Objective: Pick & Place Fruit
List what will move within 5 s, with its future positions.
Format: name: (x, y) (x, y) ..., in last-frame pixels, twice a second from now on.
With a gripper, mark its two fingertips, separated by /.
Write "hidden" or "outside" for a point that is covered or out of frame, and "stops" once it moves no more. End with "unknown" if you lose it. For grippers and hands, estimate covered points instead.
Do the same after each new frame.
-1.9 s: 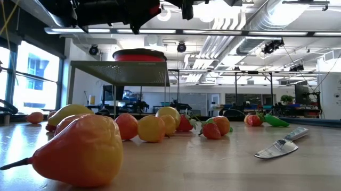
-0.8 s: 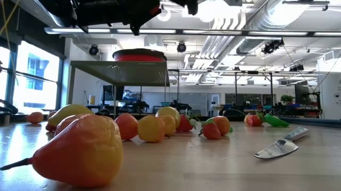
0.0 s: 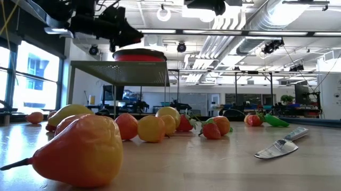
robot's left gripper: (141, 42)/(143, 38) (134, 46)/(137, 43) (132, 47)/(137, 44) (133, 47)/(136, 44) (138, 41)/(140, 38) (131, 32)/(132, 27) (129, 26)/(129, 21) (125, 15)/(124, 9) (121, 7)/(119, 0) outside outside
robot's right gripper: (186, 1)/(188, 7) (187, 5)/(189, 11) (187, 5)/(189, 11) (187, 6)/(190, 11) (187, 5)/(189, 11) (190, 8)/(192, 14) (190, 1)/(191, 10) (196, 4)/(194, 13) (199, 38)/(197, 44) (208, 60)/(205, 65) (206, 70)/(203, 75)

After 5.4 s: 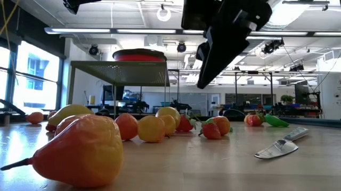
red-yellow pear: (220, 126) (227, 125) (237, 126) stops
robot's right gripper: (206, 84)/(202, 88) (217, 113)/(212, 114) (222, 130)/(217, 129) (211, 125)/(209, 125) (226, 102)/(227, 103) (227, 104)/(237, 106) (232, 123)/(244, 122) (230, 128)/(243, 127) (233, 128)/(244, 127) (237, 129)/(248, 127) (239, 129)/(247, 127)

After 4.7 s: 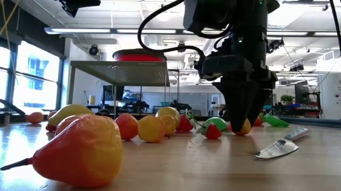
red-yellow pear: (239, 126) (239, 126) (237, 108) hidden hidden hidden hidden hidden hidden hidden hidden
robot's left gripper: (101, 3)/outside (101, 3)/outside (101, 3)/outside outside outside outside (145, 2)/outside outside outside outside outside
robot's right gripper: (238, 129)/(249, 127) (239, 128)/(245, 127) (235, 109)/(240, 110) (201, 35)/(205, 42) (173, 1)/(176, 8) outside outside outside outside stops

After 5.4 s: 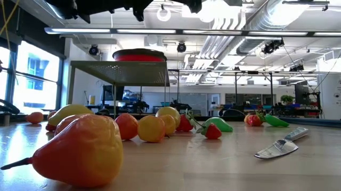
red-yellow pear: hidden hidden hidden hidden hidden hidden hidden (162, 10) (149, 40) hidden hidden
robot's left gripper: outside outside outside outside outside outside outside (165, 11)/(165, 8) (146, 48)/(149, 47) (143, 51)/(147, 50) (145, 50)/(149, 48)
robot's right gripper: outside outside outside outside outside outside/(163, 1) outside/(168, 12) (173, 15)/(177, 27) (174, 19)/(179, 29) stops

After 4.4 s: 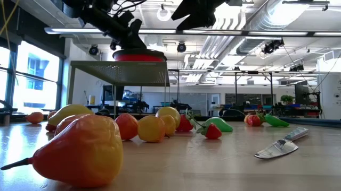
robot's left gripper: (144, 51)/(146, 50) (143, 51)/(148, 49) (148, 49)/(150, 46) (145, 24)/(146, 20) (128, 7)/(126, 1) outside outside outside stops
robot's right gripper: (174, 20)/(179, 29) (173, 18)/(178, 28) (172, 18)/(178, 28) (176, 21)/(182, 34) (178, 16)/(183, 34) (186, 20)/(192, 39) (187, 17)/(192, 36) (187, 17)/(192, 35) outside/(179, 17) (191, 18)/(202, 37) (199, 60)/(213, 69)

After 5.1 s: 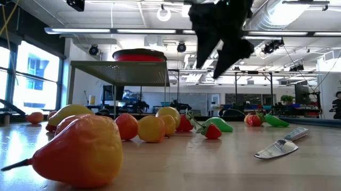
green pepper: (218, 125) (218, 125) (218, 125) (218, 125) (219, 125) (219, 125) (219, 125) (218, 125) (218, 125) (213, 107) (195, 54)
robot's right gripper: (203, 70)/(217, 79) (211, 113)/(225, 113) (207, 124)/(222, 122) (207, 132)/(221, 129) (211, 132)/(222, 129) (211, 132)/(223, 130) (211, 132)/(222, 131) (208, 132)/(220, 131) (208, 132)/(219, 131) (199, 107)/(211, 112) (187, 44)/(195, 58)

